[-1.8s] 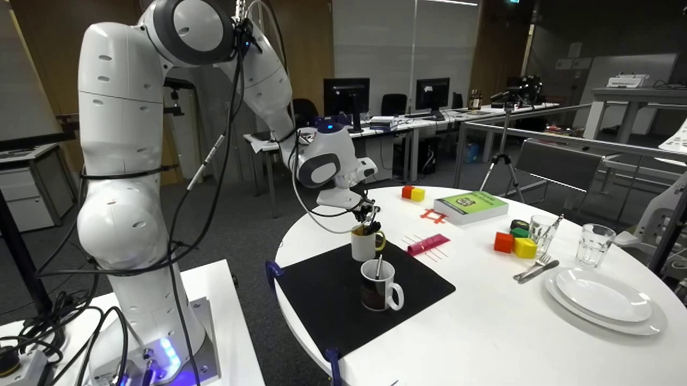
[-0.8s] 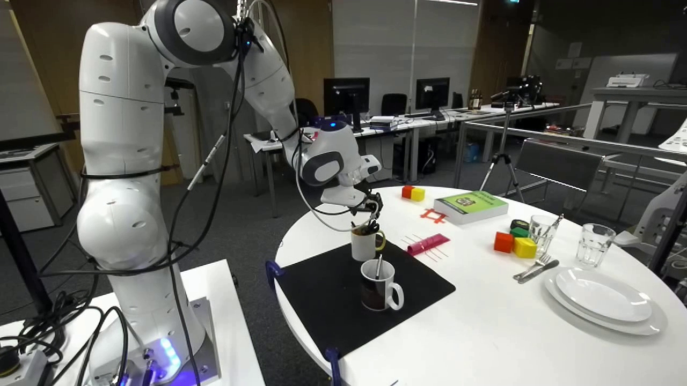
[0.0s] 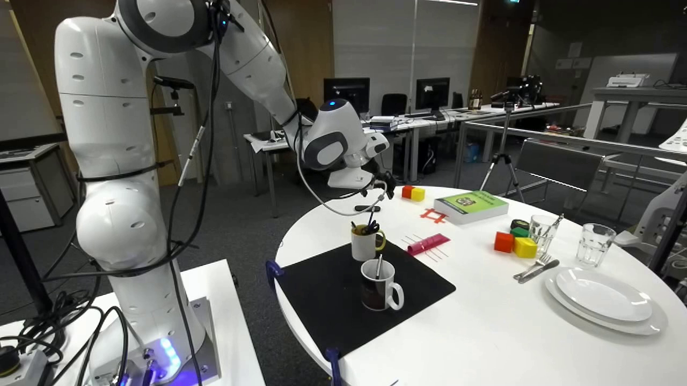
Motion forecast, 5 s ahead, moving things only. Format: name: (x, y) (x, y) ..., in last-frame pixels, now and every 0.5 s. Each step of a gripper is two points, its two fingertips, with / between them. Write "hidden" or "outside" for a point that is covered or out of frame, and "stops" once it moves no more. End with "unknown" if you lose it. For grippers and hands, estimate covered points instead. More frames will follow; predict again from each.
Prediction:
gripper: (391, 197)/(367, 195) (407, 202)/(381, 201) (410, 209)/(382, 210) (400, 227)/(372, 226) (397, 239)/(368, 237) (395, 243)/(366, 240) (392, 245)/(364, 243) (396, 246)/(367, 244) (400, 246)/(372, 245) (401, 247)/(372, 247) (402, 250)/(372, 252)

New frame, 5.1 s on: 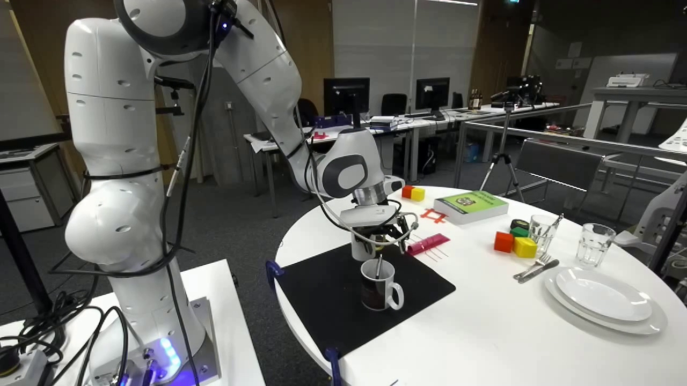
dark pen: (377, 277) (378, 277) (380, 277) (385, 274) (390, 263) (394, 247) (396, 232) (389, 216) (378, 203) (373, 201) (369, 203)
gripper: (402, 251)/(372, 252) (397, 259)/(374, 259) (388, 262)/(382, 262) (386, 259)/(382, 259) (391, 247)/(387, 248) (395, 229)/(392, 230) (398, 211)/(394, 212) (391, 198)/(387, 199) (381, 181)/(378, 181) (368, 180)/(365, 180) (365, 184)/(362, 184)

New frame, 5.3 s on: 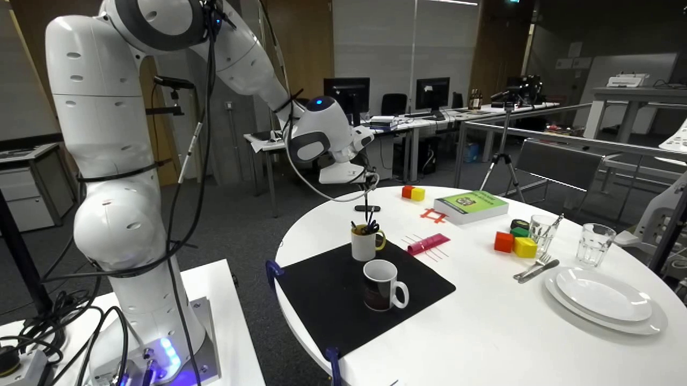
dark pen: (366, 205) (364, 217) (362, 229) (362, 234) stops
gripper: (367, 188)/(364, 189) (367, 198)/(364, 197) (365, 212)/(361, 212) (365, 228)/(355, 226) (373, 226)/(350, 221) (376, 221)/(351, 217) (379, 223)/(354, 218) (380, 223)/(355, 218) stops

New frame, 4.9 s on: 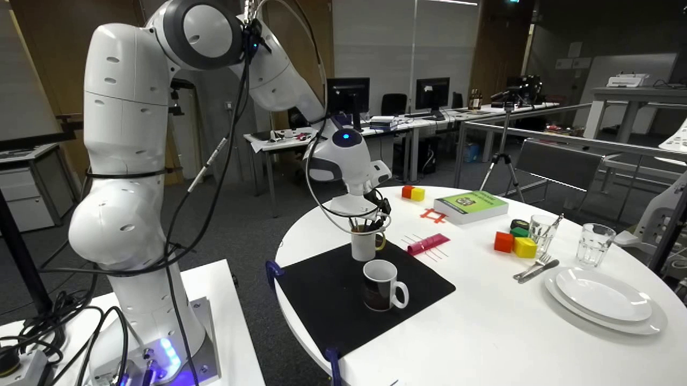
gripper: (383, 220)/(359, 215) (381, 217)/(357, 212) (383, 218)/(360, 214) (384, 221)/(361, 216) (384, 222)/(361, 218) (382, 222)/(359, 218) (380, 229)/(357, 223) (378, 229)/(356, 224) (377, 225)/(356, 219) (376, 225)/(355, 220) (369, 228)/(361, 226)

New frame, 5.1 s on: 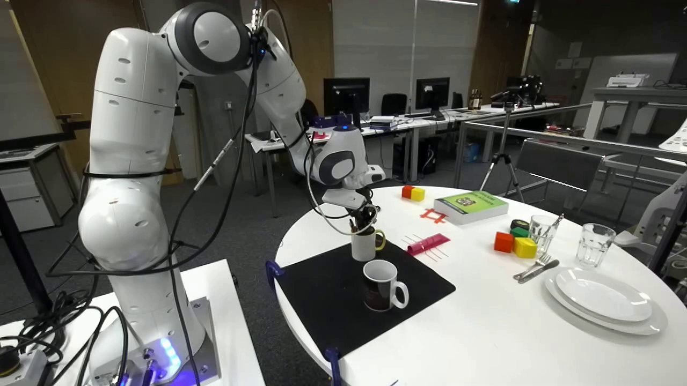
black-handled scissors: (366, 235) (366, 234) (367, 230) (370, 220) (377, 207) (389, 204) (395, 209) (394, 211) (388, 219) (381, 230) (379, 236)
gripper: (368, 228)/(362, 226) (366, 228)/(364, 227) (368, 224)/(366, 224) (370, 213)/(368, 212) (380, 198)/(377, 198) (391, 197)/(388, 197) (400, 201)/(398, 201) (397, 202)/(394, 202) (393, 212)/(390, 212) (384, 223)/(381, 223) (382, 230)/(379, 229)

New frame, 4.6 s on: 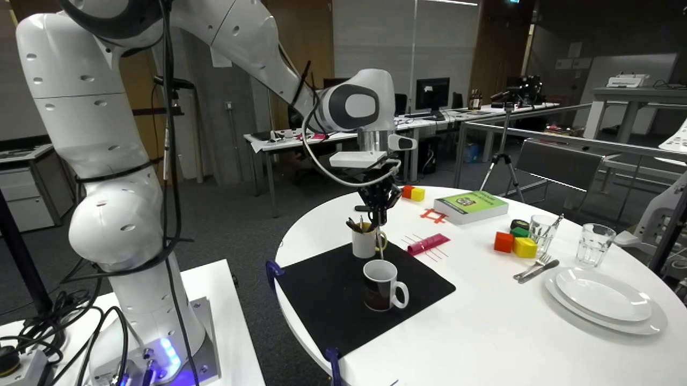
black-handled scissors: (379, 233) (379, 236) (380, 240) (380, 244) (377, 255) (375, 268) (377, 282) (379, 288) stops
gripper: (383, 225)/(380, 225) (382, 230)/(379, 229) (381, 233)/(378, 232) (383, 239)/(380, 238) (382, 249)/(379, 248) (377, 258)/(374, 257) (386, 259)/(363, 256) (392, 254)/(361, 250) (392, 239)/(362, 238) (386, 219)/(357, 222) (383, 218)/(355, 221)

